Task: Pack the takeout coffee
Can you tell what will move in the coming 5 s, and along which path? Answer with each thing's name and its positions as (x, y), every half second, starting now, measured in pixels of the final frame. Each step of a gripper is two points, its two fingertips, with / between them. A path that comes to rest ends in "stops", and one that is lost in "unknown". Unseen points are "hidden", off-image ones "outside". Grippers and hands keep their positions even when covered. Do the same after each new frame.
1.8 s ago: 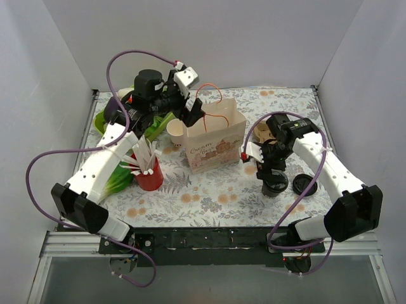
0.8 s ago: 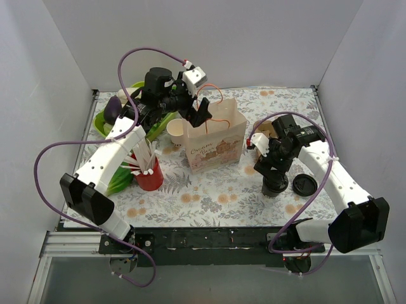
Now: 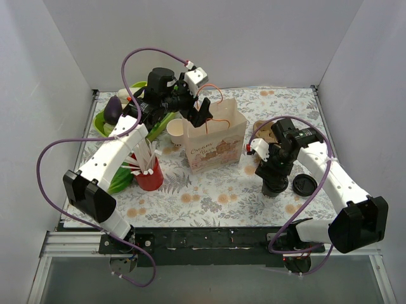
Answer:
black lidded coffee cup: (275, 184) (275, 184) (275, 184) (272, 166) (250, 132) (227, 102) (224, 115) (223, 123) (226, 134) (224, 143) (224, 151)
paper bag with orange handles: (214, 136) (214, 136) (214, 136) (214, 136) (214, 136) (214, 136) (215, 136) (216, 139) (221, 147) (228, 160) (228, 171)
robot's left gripper: (199, 100)/(213, 117) (199, 100)/(213, 117) (199, 100)/(213, 117) (189, 90)/(205, 108) (184, 91)/(201, 105) (190, 101)/(203, 112) (200, 111)/(204, 115) (204, 115)/(204, 116) (206, 124)/(206, 125) (211, 129)/(211, 129) (214, 143)/(214, 144)
robot's right gripper: (272, 187)/(280, 169) (273, 189)/(280, 172) (274, 188)/(280, 171) (275, 174)/(283, 156) (265, 93)/(282, 75) (239, 116)/(245, 95) (233, 125)/(237, 103) (234, 130)/(236, 108) (238, 142)/(240, 119) (235, 148)/(237, 124) (236, 160)/(237, 137)

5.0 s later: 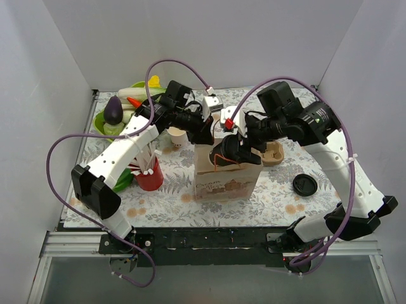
black lidded coffee cup: (224, 152) (221, 156) (226, 167) hidden hidden hidden hidden hidden hidden hidden hidden
paper bag with orange handles: (228, 171) (225, 159) (227, 168) (228, 174) (227, 178) (227, 176) (228, 174) (228, 172) (229, 169) (229, 165) (228, 160)
robot's left gripper: (213, 142)/(214, 143) (213, 131)/(213, 131) (209, 134)/(215, 147) (193, 104)/(209, 130) (185, 95)/(205, 110) (178, 90)/(198, 100) (182, 94)/(201, 104) (183, 97)/(202, 107) stops
robot's right gripper: (236, 159)/(237, 136) (231, 158)/(232, 135) (238, 172)/(236, 150) (250, 180)/(246, 158) (254, 180)/(246, 159) (246, 176)/(238, 156) (247, 174)/(240, 154) (245, 173)/(237, 153) (243, 174)/(236, 155) (243, 170)/(237, 151) (241, 167)/(234, 148)

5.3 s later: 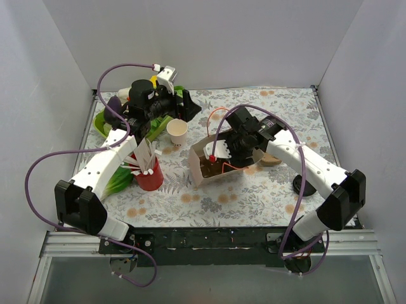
robot's left gripper: (183, 100)/(201, 107) (183, 100)/(201, 107) (183, 101)/(200, 108) (183, 101)/(200, 108) (183, 101)/(201, 108) (184, 101)/(201, 110) (185, 106)/(200, 116) (186, 109)/(201, 121) (190, 117)/(202, 131) (190, 116)/(202, 129) (189, 104)/(203, 119)
robot's right gripper: (239, 162)/(232, 144) (238, 161)/(231, 143) (237, 161)/(230, 143) (238, 162)/(230, 144) (240, 164)/(233, 146) (242, 167)/(236, 146) (238, 163)/(235, 140) (238, 163)/(236, 140) (234, 153)/(236, 128) (232, 143)/(237, 117) (232, 133)/(239, 107)

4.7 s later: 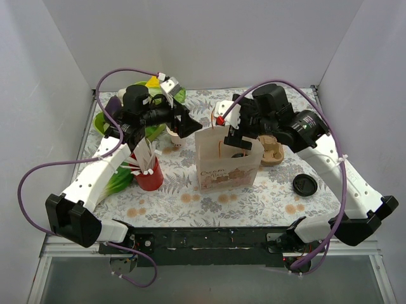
white wrapped straw: (152, 158) (152, 158) (152, 158) (152, 158) (152, 158) (152, 158) (152, 158) (152, 158) (152, 159) (152, 159) (153, 149)
robot's left gripper: (190, 111)/(203, 125) (188, 98)/(202, 113) (166, 66)/(187, 77) (144, 61)/(166, 66) (136, 87)/(150, 92) (164, 130)/(168, 134) (161, 139)/(163, 142) (159, 144)/(160, 145) (157, 137)/(161, 141) (156, 144)/(157, 146) (156, 131)/(157, 132)
robot's right gripper: (232, 138)/(237, 111) (230, 121)/(240, 93) (237, 76)/(261, 52) (255, 73)/(281, 59) (250, 91)/(272, 75) (246, 99)/(267, 84) (250, 97)/(271, 83) stops

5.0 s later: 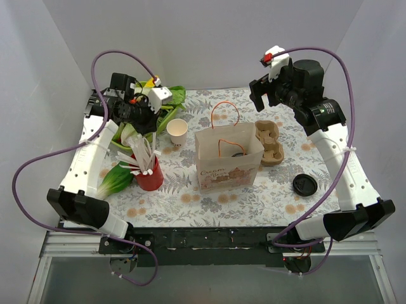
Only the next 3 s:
white wrapped straw: (154, 148) (153, 132) (161, 130) (182, 109) hidden hidden (233, 155)
robot's left gripper: (156, 130)/(157, 130) (155, 111)/(156, 111) (161, 107)/(162, 108) (174, 92)/(175, 93) (204, 111)/(205, 114) (187, 86)/(206, 106) (142, 60)/(170, 68)
robot's right gripper: (251, 95)/(273, 81) (254, 92)/(276, 78) (267, 86)/(291, 76) (281, 90)/(304, 82) (283, 101)/(306, 94) (288, 91)/(314, 86) (302, 61)/(332, 59)

